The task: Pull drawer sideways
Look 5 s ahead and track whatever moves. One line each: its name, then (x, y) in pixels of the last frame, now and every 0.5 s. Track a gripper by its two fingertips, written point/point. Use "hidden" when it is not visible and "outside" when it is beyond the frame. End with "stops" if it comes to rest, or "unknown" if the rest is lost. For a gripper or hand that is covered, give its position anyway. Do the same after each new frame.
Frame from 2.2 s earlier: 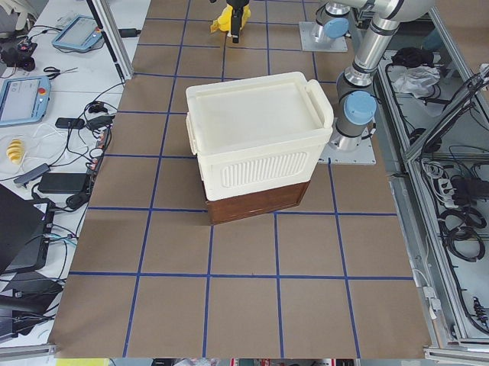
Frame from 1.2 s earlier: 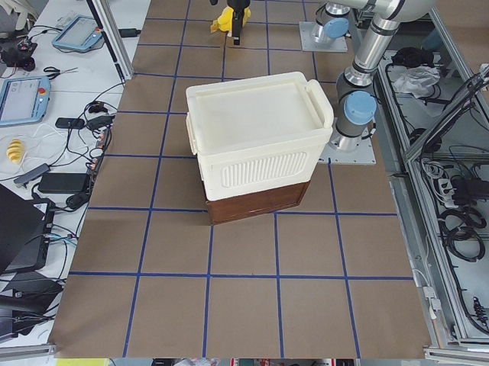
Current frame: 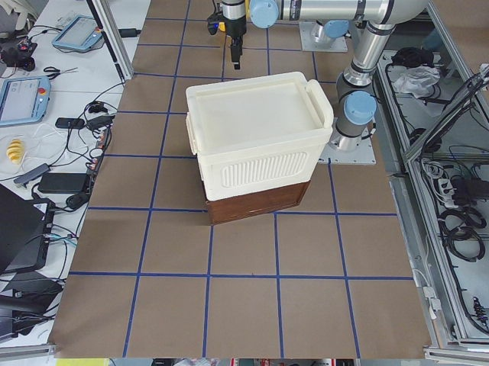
black robot gripper: (237, 69)/(237, 60) (234, 88)/(235, 80) (231, 107)/(233, 100) (231, 119)/(232, 112) (232, 124)/(233, 118) (232, 128)/(234, 121) stops

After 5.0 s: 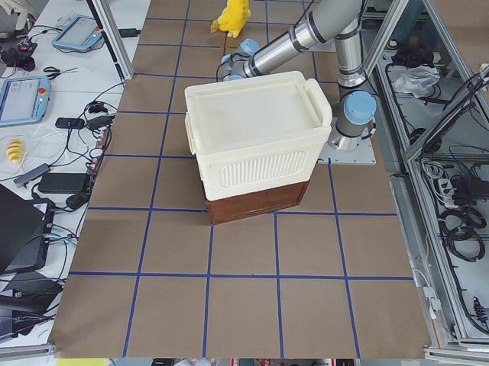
black robot gripper: (232, 128)/(234, 124) (232, 126)/(234, 121) (232, 125)/(234, 120) (232, 123)/(234, 118) (232, 120)/(234, 116) (232, 119)/(234, 114) (232, 117)/(234, 112) (232, 115)/(234, 111) (232, 114)/(234, 109) stops

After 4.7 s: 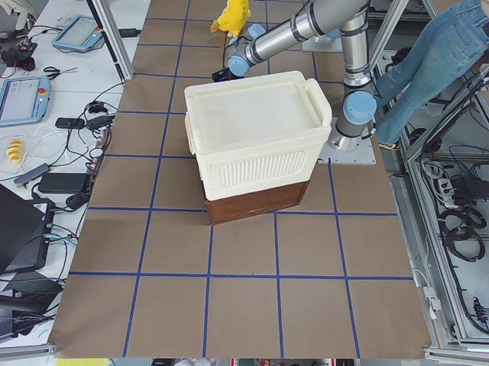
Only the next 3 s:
black robot gripper: (232, 113)/(234, 107) (232, 112)/(234, 105) (232, 97)/(236, 92) (232, 81)/(238, 77) (235, 66)/(241, 62) (241, 55)/(243, 49) (246, 44)/(246, 37)

